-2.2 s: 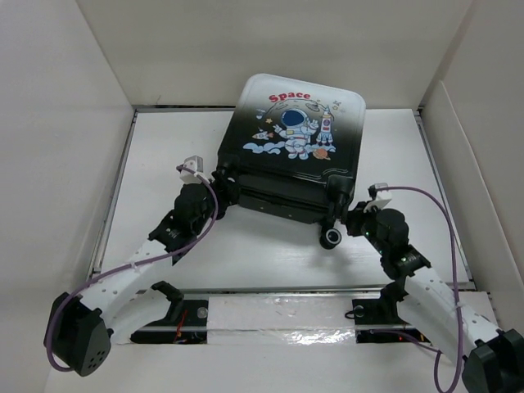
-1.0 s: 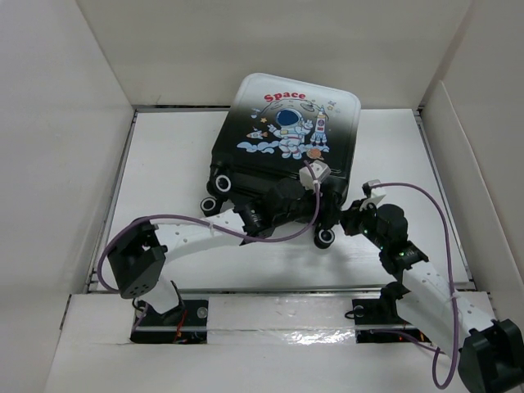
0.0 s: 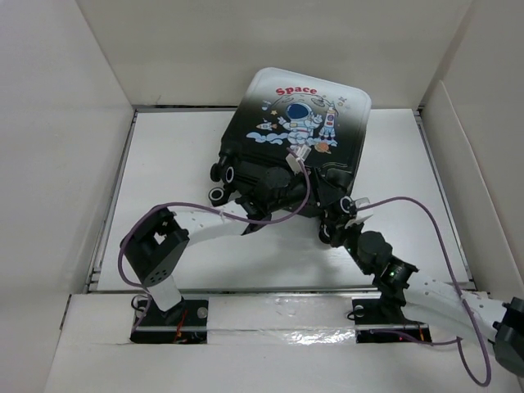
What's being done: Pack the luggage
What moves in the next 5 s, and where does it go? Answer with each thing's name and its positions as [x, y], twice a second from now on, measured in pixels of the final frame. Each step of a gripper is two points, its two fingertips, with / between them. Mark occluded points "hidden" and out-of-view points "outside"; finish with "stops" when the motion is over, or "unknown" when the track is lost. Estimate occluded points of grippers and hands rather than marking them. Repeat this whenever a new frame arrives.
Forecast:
black and white space-print suitcase: [296, 146] [301, 141] [301, 140] [300, 141] [300, 141] [301, 141] [305, 141] [311, 141] [309, 143] stops
robot's left gripper: [336, 191]/[343, 192] [336, 188]/[341, 187] [325, 181]/[344, 178] [207, 139]/[236, 134] [201, 163]/[233, 166] [221, 154]/[234, 157] [230, 161]/[244, 162] [259, 186]/[274, 186] [267, 191]/[281, 191] [276, 200]/[288, 200] [277, 201]/[288, 201]
robot's right gripper: [322, 220]/[322, 220] [302, 208]/[302, 208] [290, 206]/[290, 206] [281, 224]/[281, 224] [285, 227]/[285, 227] [284, 231]/[288, 229] [320, 210]/[329, 209] [339, 195]/[351, 194] [337, 212]/[339, 211] [329, 204]/[338, 203] [332, 200]/[332, 200]

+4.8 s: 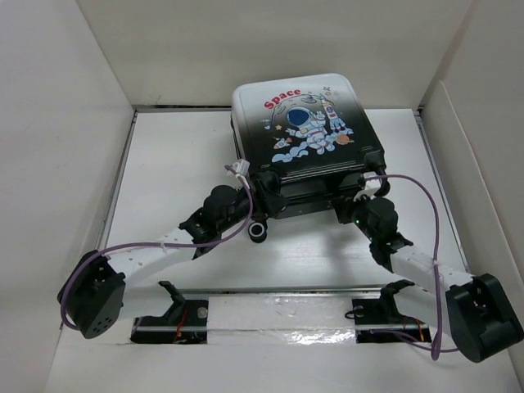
black and white space-print suitcase: [308, 147] [309, 147] [312, 148] [311, 148] [313, 149] [324, 151] [323, 155] [311, 161] stops
robot's left gripper: [277, 201]/[288, 201] [277, 201]/[289, 200] [280, 200]/[292, 198] [278, 201]/[290, 200] [278, 202]/[290, 201] [290, 197]/[302, 195] [264, 186]/[273, 181] [257, 204]/[265, 201] [269, 206]/[282, 203] [263, 204]/[276, 201] [262, 203]/[275, 199]
robot's right gripper: [333, 198]/[333, 198] [323, 203]/[323, 203] [323, 208]/[327, 208] [332, 206]/[344, 206] [332, 202]/[332, 202] [283, 214]/[283, 214] [243, 201]/[243, 201] [263, 240]/[278, 230] [279, 222]/[291, 212] [257, 224]/[271, 209] [248, 214]/[264, 202]

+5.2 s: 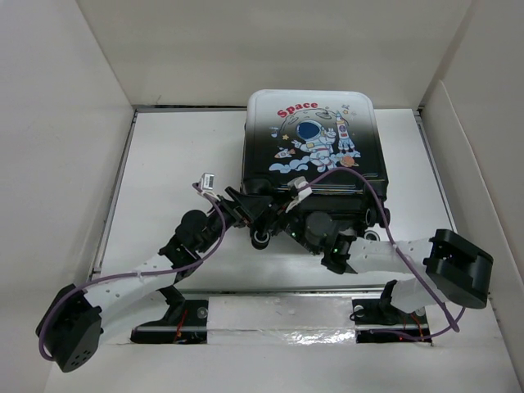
black and white space-print suitcase: [314, 161] [315, 161] [316, 160] [317, 159] [318, 158] [320, 156] [321, 156] [323, 156] [325, 159] stops
robot's left gripper: [259, 202]/[272, 197] [237, 205]/[239, 205] [257, 230]/[265, 231] [253, 220]/[265, 220] [252, 213]/[263, 212] [255, 212]/[266, 211] [264, 216]/[282, 217] [273, 213]/[275, 214] [242, 200]/[244, 200] [254, 210]/[260, 211] [258, 209]/[260, 209]
robot's right gripper: [248, 208]/[261, 200] [249, 208]/[262, 200] [248, 208]/[261, 200] [249, 205]/[262, 197] [249, 205]/[262, 196] [252, 202]/[266, 194] [253, 204]/[267, 195] [256, 203]/[270, 196] [267, 216]/[280, 207] [268, 220]/[281, 210] [266, 215]/[278, 206]

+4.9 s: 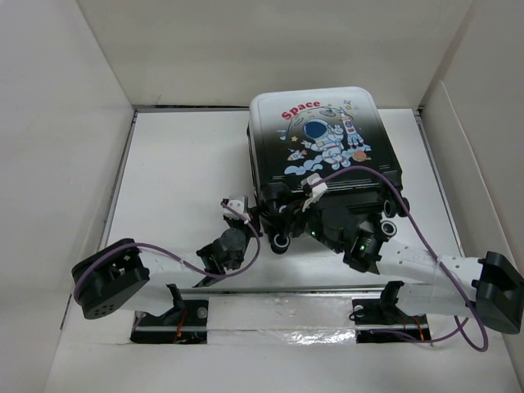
robot's left gripper: [258, 208]/[261, 208] [267, 230]/[270, 231] [270, 226]/[281, 229] [265, 217]/[276, 219] [268, 211]/[272, 211] [265, 213]/[268, 214] [219, 191]/[222, 190] [234, 207]/[242, 208] [252, 223]/[261, 227] [255, 215]/[263, 219] [260, 215]/[262, 216]
robot's right gripper: [266, 216]/[279, 207] [257, 209]/[269, 200] [256, 209]/[268, 200] [257, 208]/[269, 199] [257, 206]/[268, 198] [264, 212]/[275, 203] [279, 233]/[288, 222] [275, 233]/[285, 221] [283, 230]/[292, 219] stops

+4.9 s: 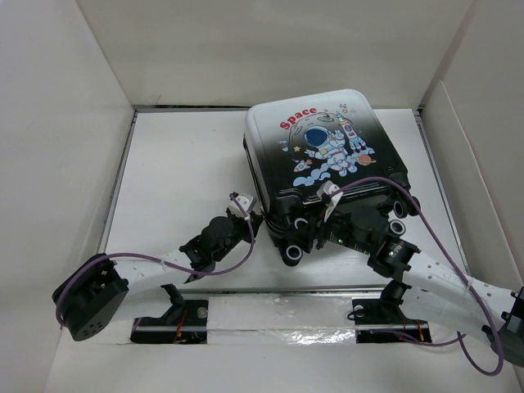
black and white space-print suitcase: [327, 168] [327, 168] [330, 167] [334, 165] [336, 165] [337, 163] [338, 162] [338, 160] [332, 161] [308, 167] [297, 170]
robot's left gripper: [260, 215]/[263, 217] [259, 213]/[261, 214] [255, 218]/[266, 224] [266, 213]/[278, 221] [273, 218]/[282, 225] [279, 218]/[286, 224] [281, 216]/[283, 218] [275, 204]/[278, 205] [217, 176]/[219, 175] [189, 181]/[210, 173] [175, 185]/[195, 179]
robot's right gripper: [285, 231]/[294, 219] [285, 231]/[294, 219] [292, 230]/[301, 219] [308, 228]/[318, 217] [310, 227]/[320, 216] [311, 226]/[321, 215] [312, 225]/[322, 214] [304, 222]/[314, 211] [288, 225]/[298, 213] [232, 223]/[243, 207] [299, 192]/[324, 172]

